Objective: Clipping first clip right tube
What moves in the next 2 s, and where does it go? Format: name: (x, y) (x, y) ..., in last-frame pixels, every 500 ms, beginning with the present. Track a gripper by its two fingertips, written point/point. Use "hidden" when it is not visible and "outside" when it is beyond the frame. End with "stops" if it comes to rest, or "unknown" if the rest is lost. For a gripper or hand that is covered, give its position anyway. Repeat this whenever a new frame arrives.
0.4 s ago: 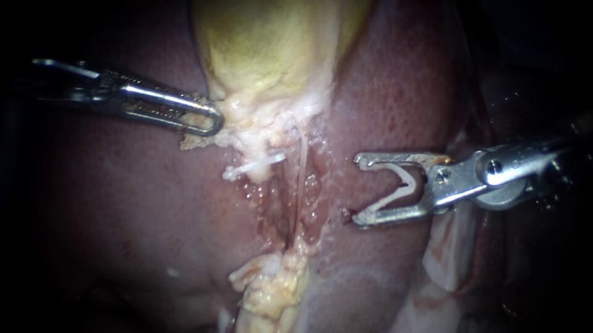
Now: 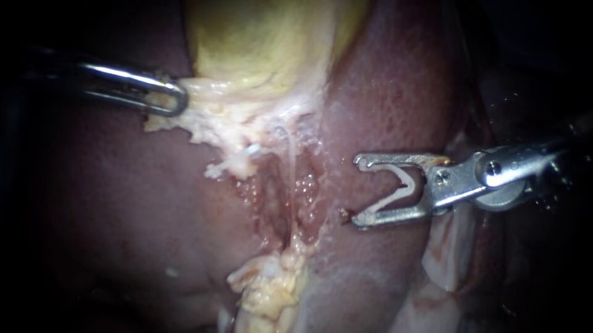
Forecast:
white surgical clip: (390, 190) (349, 222) (301, 220) (297, 230) (293, 240)
left gripper: (186, 98)/(183, 105) (175, 86)/(171, 93) stops
right gripper: (356, 161)/(353, 220) (319, 201)/(319, 253) (268, 203)/(271, 252) (260, 221)/(262, 251) (253, 240)/(252, 250)

